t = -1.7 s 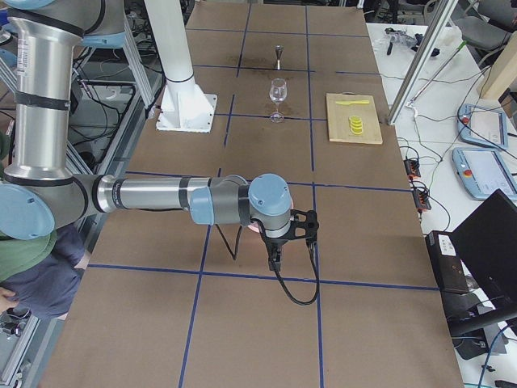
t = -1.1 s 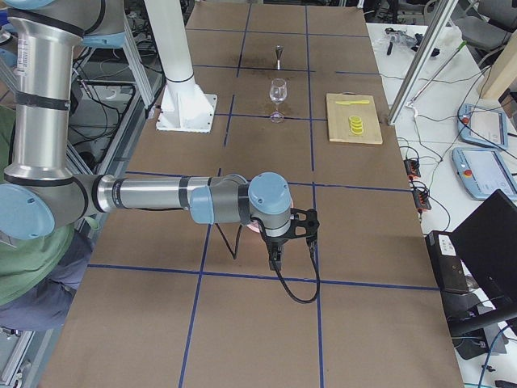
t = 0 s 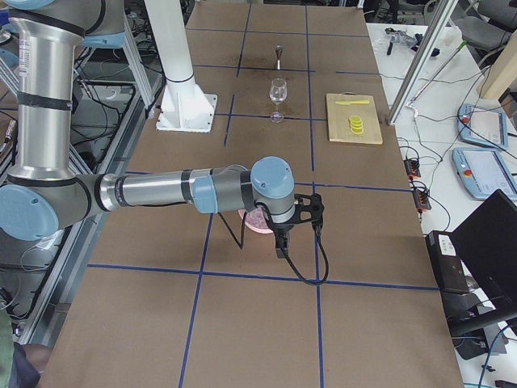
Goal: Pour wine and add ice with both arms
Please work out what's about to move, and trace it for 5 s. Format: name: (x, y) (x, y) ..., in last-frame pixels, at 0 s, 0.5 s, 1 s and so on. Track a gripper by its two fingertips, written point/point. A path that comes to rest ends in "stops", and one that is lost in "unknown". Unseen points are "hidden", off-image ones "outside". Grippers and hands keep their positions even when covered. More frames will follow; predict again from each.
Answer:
robot's left gripper: outside (286, 8)/(286, 13) (277, 22)/(277, 28) (269, 35)/(270, 41) (269, 41)/(270, 49) (271, 47)/(272, 55) (273, 48)/(274, 56) (271, 51)/(273, 59) (271, 52)/(273, 60) (273, 52)/(275, 60) (276, 54)/(277, 61)
robot's right gripper: (284, 222)/(285, 251) (284, 221)/(284, 250) (284, 216)/(285, 245) (285, 212)/(286, 241) (285, 211)/(286, 240) (285, 211)/(286, 240) (290, 213)/(292, 241) (306, 217)/(308, 246) (296, 212)/(297, 240) (293, 208)/(295, 236) (293, 206)/(296, 234)

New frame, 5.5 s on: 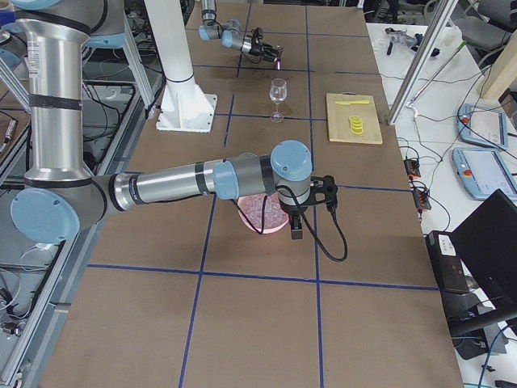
steel jigger: (279, 57) (279, 57) (279, 57) (282, 51) (285, 45) (287, 41) (288, 42) (289, 42) (288, 45) (285, 51) (282, 57)
robot's left gripper: (278, 53)/(279, 59) (279, 54)/(280, 61) (279, 55)/(280, 60) (281, 55)/(281, 58) (287, 46)/(287, 48) (291, 42)/(291, 44) (293, 43)/(293, 45) (294, 44)/(293, 47) (292, 48)/(291, 52) (290, 55)/(288, 59) (287, 61)/(285, 65)
robot's right gripper: (294, 205)/(297, 233) (294, 205)/(297, 233) (294, 204)/(296, 232) (294, 204)/(296, 232) (294, 202)/(297, 230) (294, 196)/(296, 223) (293, 188)/(294, 214) (292, 183)/(293, 208) (290, 178)/(290, 202) (285, 179)/(285, 201) (281, 177)/(281, 199)

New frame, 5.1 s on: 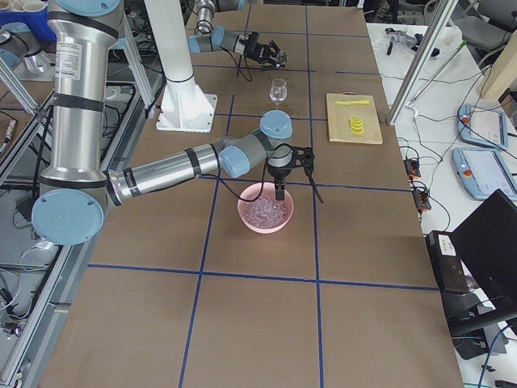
steel jigger: (281, 58) (280, 60) (278, 61) (277, 61) (275, 61) (275, 59) (275, 56) (276, 51) (278, 45) (280, 39) (280, 34)
robot's left gripper: (286, 62)/(285, 66) (287, 61)/(285, 66) (286, 60)/(284, 65) (283, 59)/(282, 64) (281, 58)/(280, 63) (280, 58)/(279, 62) (281, 55)/(280, 59) (282, 48)/(282, 54) (284, 50)/(283, 55) (287, 43)/(286, 47) (286, 29)/(285, 33)
robot's right gripper: (281, 177)/(281, 199) (280, 177)/(280, 199) (280, 177)/(280, 199) (280, 177)/(280, 199) (280, 176)/(280, 198) (280, 176)/(280, 197) (280, 175)/(280, 197) (281, 174)/(281, 196) (282, 175)/(282, 197) (281, 180)/(281, 202) (273, 191)/(273, 212)

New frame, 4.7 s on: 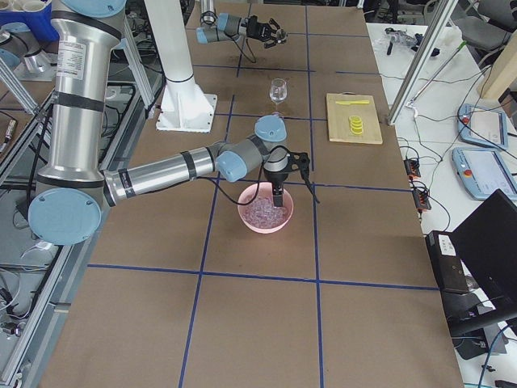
steel jigger: (280, 36) (281, 33) (281, 29) (281, 26) (281, 26) (281, 31) (281, 36) (280, 39) (280, 43) (278, 48) (277, 51)
clear ice cube: (266, 209) (266, 209) (266, 209) (266, 209) (266, 207) (267, 201) (269, 193) (270, 184) (271, 175) (274, 167) (276, 160)
robot's left gripper: (286, 35)/(285, 40) (286, 26)/(284, 31) (285, 25)/(284, 29) (286, 25)/(284, 29) (286, 25)/(284, 29) (285, 31)/(284, 35) (283, 39)/(282, 42) (283, 41)/(283, 43) (282, 44)/(282, 46) (280, 50)/(280, 52) (280, 52)/(279, 54)
robot's right gripper: (278, 185)/(279, 206) (270, 195)/(270, 216) (268, 197)/(268, 217) (269, 203)/(269, 211) (269, 203)/(269, 208) (270, 194)/(270, 199) (272, 187)/(272, 193) (275, 176)/(275, 181) (276, 166)/(276, 172) (279, 158)/(279, 164) (282, 150)/(282, 155)

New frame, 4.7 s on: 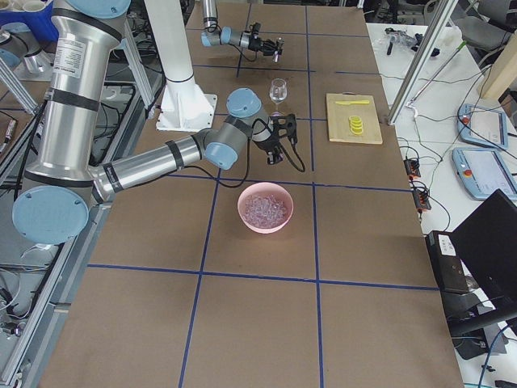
clear ice cube: (275, 163) (278, 157) (280, 151) (281, 149) (283, 144) (284, 136) (284, 128) (284, 120) (283, 113) (283, 107) (283, 100)
robot's left gripper: (280, 51)/(280, 53) (279, 53)/(279, 55) (279, 54)/(279, 56) (279, 55)/(279, 57) (279, 54)/(279, 58) (279, 54)/(279, 58) (278, 51)/(276, 60) (277, 49)/(274, 58) (275, 51)/(271, 60) (270, 51)/(265, 58) (260, 52)/(254, 59)
robot's right gripper: (280, 154)/(280, 160) (283, 147)/(284, 153) (286, 141)/(286, 146) (287, 140)/(287, 145) (289, 134)/(289, 140) (289, 125)/(289, 130) (287, 115)/(287, 121) (287, 107)/(287, 112) (287, 106)/(287, 112) (286, 106)/(287, 112) (287, 99)/(287, 104)

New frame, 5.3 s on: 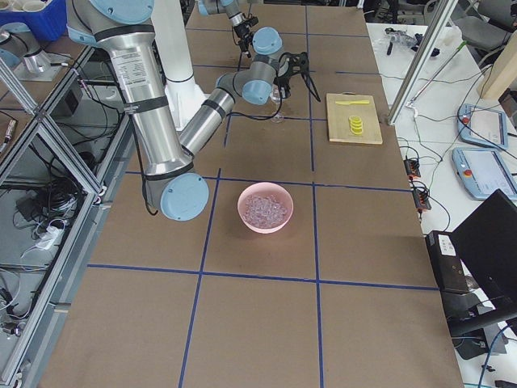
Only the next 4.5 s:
clear ice cube: (283, 97) (277, 88) (276, 82) (278, 79) (279, 83) (278, 92) (278, 97) hidden hidden (278, 97)
robot's left gripper: (255, 51)/(248, 57) (252, 47)/(247, 52) (253, 40)/(249, 46) (255, 38)/(251, 43) (255, 37)/(252, 42) (253, 35)/(250, 40) (258, 31)/(255, 37) (284, 11)/(279, 20) outside/(299, 7) outside
robot's right gripper: (287, 89)/(287, 95) (280, 79)/(280, 84) (277, 76)/(277, 81) (279, 75)/(279, 79) (279, 73)/(280, 81) (281, 67)/(282, 85) (288, 74)/(289, 91) (302, 94)/(306, 110) (318, 127)/(326, 143) (327, 170)/(338, 190)

